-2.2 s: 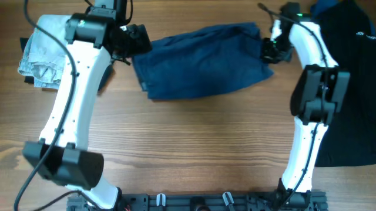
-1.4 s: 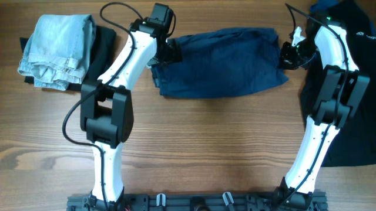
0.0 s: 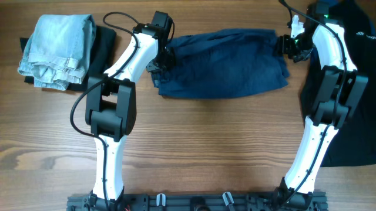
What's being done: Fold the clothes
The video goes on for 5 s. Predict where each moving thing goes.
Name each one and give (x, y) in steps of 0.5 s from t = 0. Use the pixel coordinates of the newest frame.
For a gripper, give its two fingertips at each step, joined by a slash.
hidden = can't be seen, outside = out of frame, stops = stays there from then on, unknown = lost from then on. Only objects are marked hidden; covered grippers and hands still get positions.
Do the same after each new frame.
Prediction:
navy blue shorts: (222, 65) (221, 65) (231, 65) (234, 65) (220, 68) (206, 66) (198, 66) (193, 68) (190, 71) stops
robot's left gripper: (166, 70)/(168, 69) (160, 71)/(174, 68) (161, 71)/(174, 68) (166, 72)/(180, 69) (168, 72)/(182, 69) (169, 72)/(182, 69) (152, 68)/(174, 61) (128, 47)/(153, 35) (97, 42)/(124, 26) (98, 44)/(125, 28) (134, 57)/(157, 50)
robot's right gripper: (274, 54)/(289, 56) (265, 57)/(272, 58) (279, 61)/(279, 61) (282, 54)/(282, 54) (229, 58)/(229, 58) (205, 47)/(205, 47) (197, 38)/(197, 38) (189, 43)/(189, 43) (154, 63)/(167, 59) (144, 41)/(166, 32) (208, 25)/(234, 26)

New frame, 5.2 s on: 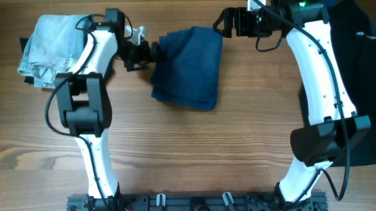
navy blue shorts: (189, 68) (186, 59) (184, 50) (169, 35) (122, 13) (77, 9) (64, 22) (53, 32) (54, 33) (57, 34) (59, 36)
robot's left gripper: (148, 66)/(167, 59) (170, 68)/(185, 63) (189, 67)/(189, 67) (162, 22)/(162, 22) outside outside (54, 19)/(54, 17) (40, 61)/(41, 45) (19, 74)/(27, 48) (23, 5)/outside (36, 30)/(64, 25)
robot's right gripper: (214, 28)/(240, 28) (214, 28)/(240, 28) (216, 28)/(242, 28) (226, 17)/(253, 17) (226, 25)/(254, 25) (224, 28)/(251, 29) (225, 31)/(252, 32) (224, 26)/(251, 27) (224, 25)/(251, 25) (224, 26)/(251, 26) (224, 28)/(251, 28)

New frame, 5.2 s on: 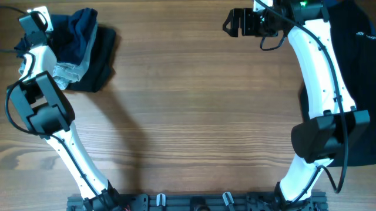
robot's left gripper: (43, 37)/(69, 32) (42, 35)/(69, 29) (72, 32)/(97, 30) (74, 34)/(100, 32) (49, 16)/(84, 13) (74, 49)/(105, 44) (96, 50)/(127, 59) (83, 42)/(118, 49) (100, 95)/(129, 98) (100, 117)/(125, 112) (93, 114)/(120, 110)
robot's right gripper: (224, 28)/(251, 28) (224, 26)/(251, 26) (223, 25)/(250, 25) (223, 20)/(249, 20) outside (297, 32)/(352, 15) (282, 39)/(329, 25) (261, 30)/(300, 19) (252, 31)/(287, 22) stops

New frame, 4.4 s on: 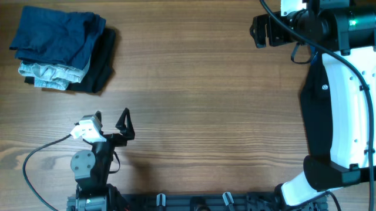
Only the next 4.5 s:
robot's right gripper: (251, 31)/(286, 22) (251, 31)/(286, 22) (251, 31)/(286, 22) (252, 30)/(287, 21) (296, 52)/(348, 39) (265, 104)/(301, 95) (262, 110)/(295, 103) stops

